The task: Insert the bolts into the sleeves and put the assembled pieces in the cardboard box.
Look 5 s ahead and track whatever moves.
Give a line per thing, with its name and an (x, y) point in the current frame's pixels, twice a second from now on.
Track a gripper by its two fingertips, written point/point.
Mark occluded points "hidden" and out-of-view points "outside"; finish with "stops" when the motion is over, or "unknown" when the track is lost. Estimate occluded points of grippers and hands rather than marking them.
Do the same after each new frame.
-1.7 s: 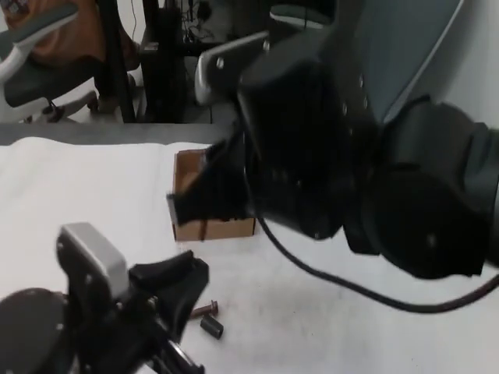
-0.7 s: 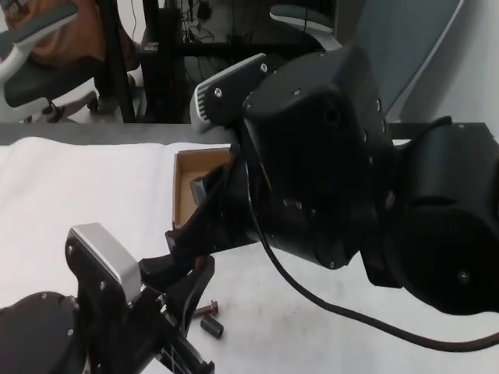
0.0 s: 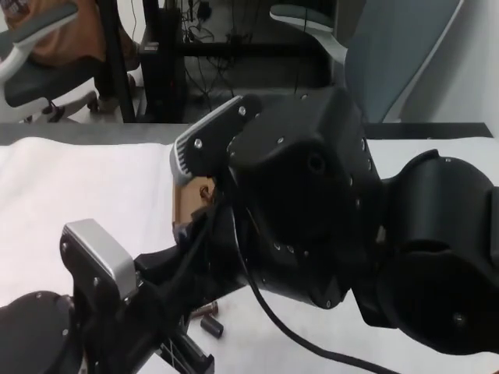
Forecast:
rusty bolt: hidden hidden hidden hidden (196, 229) (194, 230) (193, 230) (194, 237) (195, 242) (197, 236) (200, 228)
left gripper: (186, 245)/(203, 259) (188, 255)/(206, 270) (191, 265)/(209, 281) (188, 258)/(205, 274) (184, 248)/(200, 262) (181, 244)/(196, 257) (178, 241)/(192, 255) (180, 242)/(194, 255) (182, 243)/(196, 256) stops
right gripper: (194, 244)/(206, 234) (196, 234)/(208, 223) (198, 223)/(209, 212) (199, 219)/(209, 209) (198, 217)/(209, 207) (198, 218)/(209, 208) (199, 221)/(209, 210) (199, 227)/(210, 216) (200, 233)/(211, 222) (200, 227)/(211, 216) (203, 220)/(213, 209)

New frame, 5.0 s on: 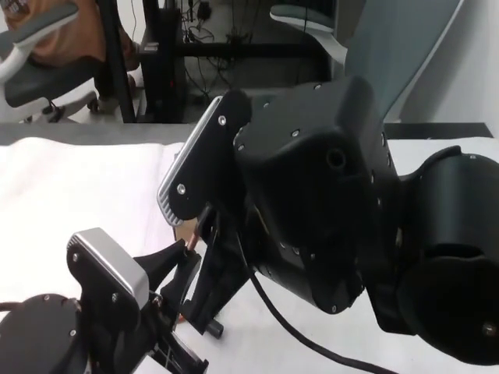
rusty bolt: (200, 228) (200, 225) (199, 220) (197, 215) (196, 211) (199, 210) (197, 150) hidden hidden (196, 183) (201, 184)
black sleeve: (186, 255) (185, 247) (187, 238) (191, 226) (193, 220) hidden hidden hidden hidden (196, 177) (200, 175)
bolt with black sleeve: hidden hidden hidden hidden hidden (221, 188) (221, 188) (224, 190) (229, 193) stops
left gripper: (182, 242)/(198, 256) (181, 235)/(198, 250) (183, 226)/(199, 242) (186, 214)/(203, 232) (189, 207)/(205, 226) (189, 205)/(206, 222) (190, 143)/(203, 160) (191, 118)/(203, 133) (193, 170)/(207, 182) (149, 255)/(164, 269) (113, 282)/(129, 294)
right gripper: (203, 220)/(213, 209) (203, 217)/(213, 206) (202, 213)/(213, 202) (199, 210)/(211, 197) (196, 207)/(212, 189) (213, 158)/(232, 132) (262, 144)/(283, 113) (280, 216)/(302, 187) (264, 306)/(282, 286) (240, 360)/(254, 333) (207, 347)/(224, 316)

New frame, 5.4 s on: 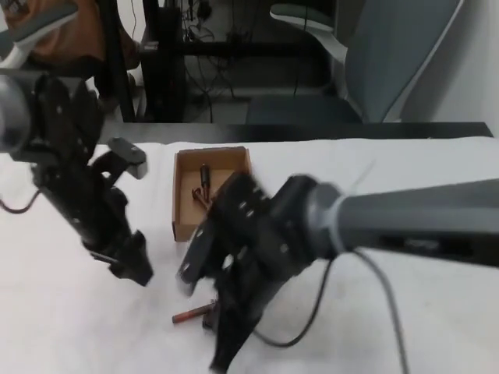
rusty bolt: (196, 313) (196, 313) (194, 308) (192, 301) (192, 301) (192, 303) (193, 305) hidden (201, 226) (200, 229) (200, 218)
black sleeve: (214, 323) (214, 323) (214, 323) hidden hidden hidden hidden (284, 298) (234, 307) (217, 277) (216, 269)
left gripper: (125, 269)/(143, 278) (123, 268)/(142, 277) (124, 267)/(144, 275) (137, 268)/(158, 274) (164, 279)/(183, 286) (187, 295)/(201, 305) (203, 229)/(213, 242) (207, 147)/(222, 162) (189, 184)/(208, 198) (184, 183)/(204, 196) (180, 170)/(200, 181)
right gripper: (211, 335)/(225, 310) (217, 340)/(227, 312) (216, 338)/(225, 312) (214, 306)/(224, 289) (240, 269)/(246, 252) (265, 261)/(267, 243) (282, 272)/(286, 252) (279, 313)/(285, 291) (229, 324)/(235, 300) (211, 294)/(218, 270) (209, 286)/(217, 262)

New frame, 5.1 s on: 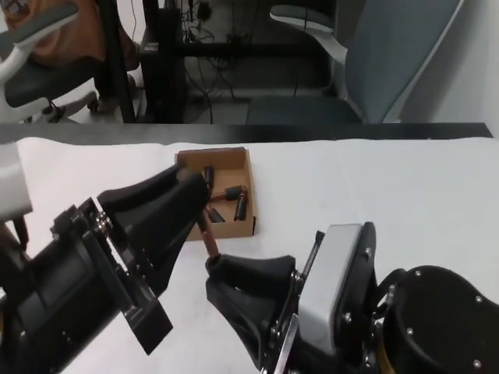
rusty bolt: (200, 216) (202, 216) (204, 215) (209, 239) (216, 204) (223, 155) hidden (223, 206) stops
black sleeve: (216, 267) (217, 259) (221, 245) hidden hidden hidden hidden (224, 207) stops
left gripper: (179, 168)/(200, 178) (181, 170)/(200, 180) (185, 175)/(203, 185) (203, 203)/(235, 222) (174, 240)/(198, 255) (133, 280)/(143, 287) (128, 290)/(136, 296) (129, 287)/(137, 293) outside outside (5, 368)/(17, 364)
right gripper: (209, 284)/(217, 260) (210, 276)/(219, 250) (213, 259)/(223, 234) (214, 269)/(224, 243) (215, 227)/(226, 207) (217, 172)/(227, 160) (213, 186)/(229, 180) (212, 170)/(235, 164) (280, 145)/(307, 134) (391, 136)/(419, 119) (418, 188)/(441, 158)

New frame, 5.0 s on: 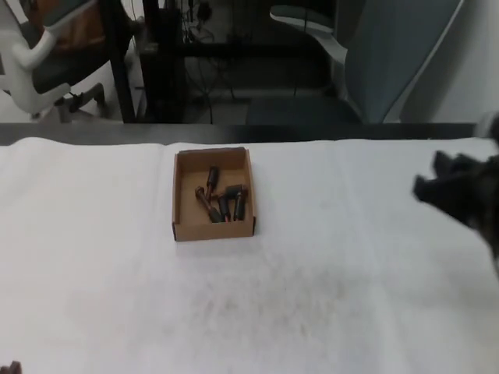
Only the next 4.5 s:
left gripper: (5, 368)/(17, 364) (34, 329)/(45, 331) (63, 320)/(72, 325) (86, 350)/(94, 355) stops
right gripper: (418, 188)/(441, 158) (455, 277)/(466, 258) (462, 337)/(466, 325) (430, 350)/(435, 337) stops

